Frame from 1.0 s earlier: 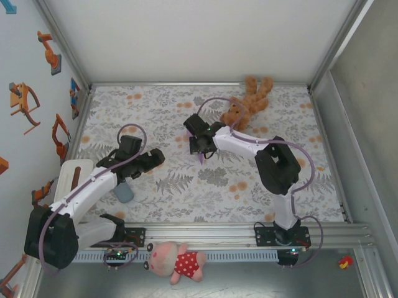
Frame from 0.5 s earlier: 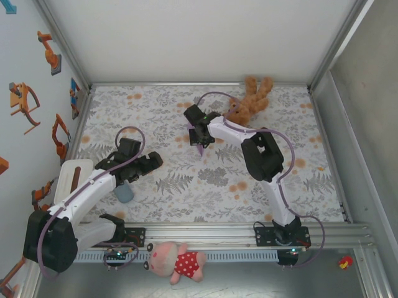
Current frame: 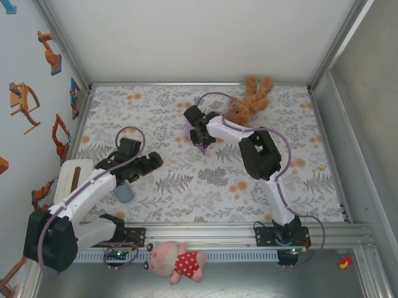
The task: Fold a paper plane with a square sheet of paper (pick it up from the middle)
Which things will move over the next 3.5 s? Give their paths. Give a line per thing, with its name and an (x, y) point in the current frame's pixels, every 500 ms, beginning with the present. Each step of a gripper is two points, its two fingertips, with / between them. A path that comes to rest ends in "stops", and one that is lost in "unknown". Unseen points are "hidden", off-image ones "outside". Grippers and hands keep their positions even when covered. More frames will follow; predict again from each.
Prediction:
robot's left gripper: (140, 171)/(158, 162) (140, 172)/(158, 163) (139, 167)/(157, 158) (126, 148)/(146, 140) (106, 150)/(129, 143) (104, 150)/(126, 145) (110, 142)/(130, 141) (113, 138)/(134, 137)
robot's right gripper: (199, 142)/(203, 142) (199, 139)/(204, 139) (199, 135)/(204, 135) (221, 110)/(238, 111) (288, 137)/(308, 144) (287, 148)/(305, 154) (273, 141)/(291, 144) (272, 138)/(294, 142)

